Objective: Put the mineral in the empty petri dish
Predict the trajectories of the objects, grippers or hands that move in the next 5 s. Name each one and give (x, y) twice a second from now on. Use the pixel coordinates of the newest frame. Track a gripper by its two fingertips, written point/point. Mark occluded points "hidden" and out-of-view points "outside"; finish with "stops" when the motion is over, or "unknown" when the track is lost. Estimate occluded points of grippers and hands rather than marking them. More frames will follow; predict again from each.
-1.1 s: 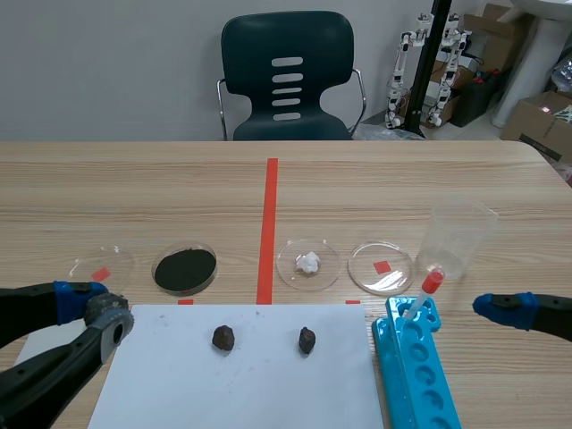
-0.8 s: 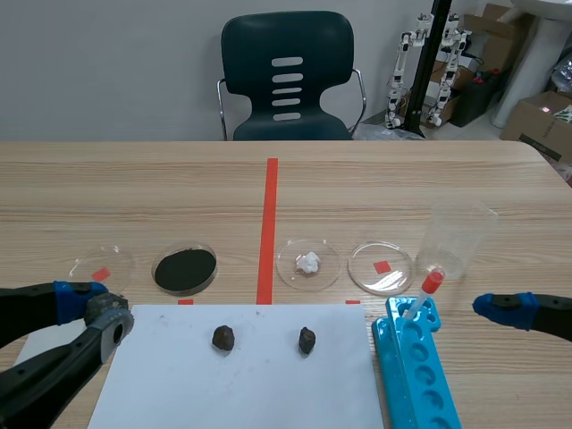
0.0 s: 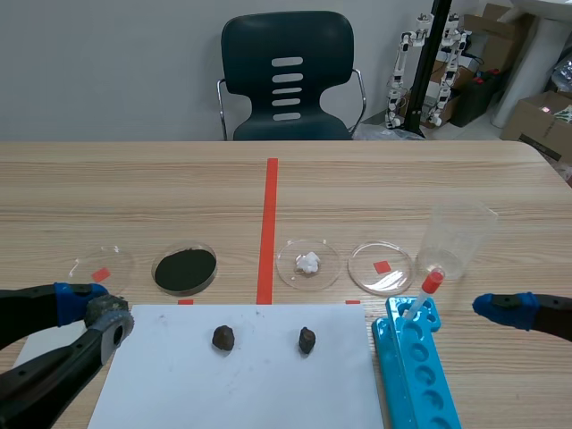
dark gray mineral: (107, 308) (111, 282) (101, 264) hidden hidden hidden hidden hidden (96, 272) (96, 272) hidden
robot's left gripper: (103, 301)/(116, 314) (107, 275)/(120, 285) (98, 257)/(110, 262) (105, 241)/(116, 243) (93, 249)/(104, 248) (85, 252)/(96, 251) (89, 264)/(100, 264) (88, 269)/(105, 267) (62, 268)/(129, 262) (55, 254)/(124, 251) (28, 223)/(104, 234)

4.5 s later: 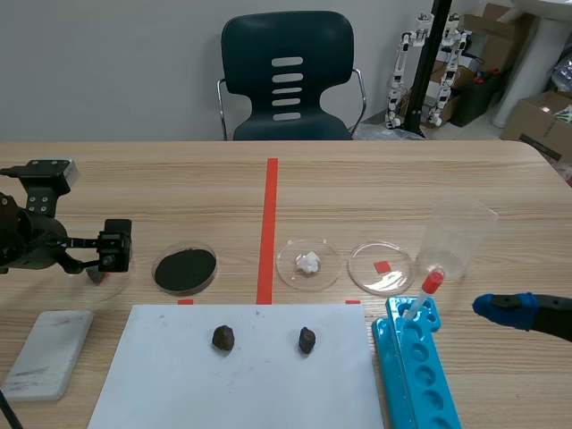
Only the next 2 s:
robot's left gripper: (55, 254)/(124, 251) (28, 223)/(104, 234) (37, 221)/(113, 234) stops

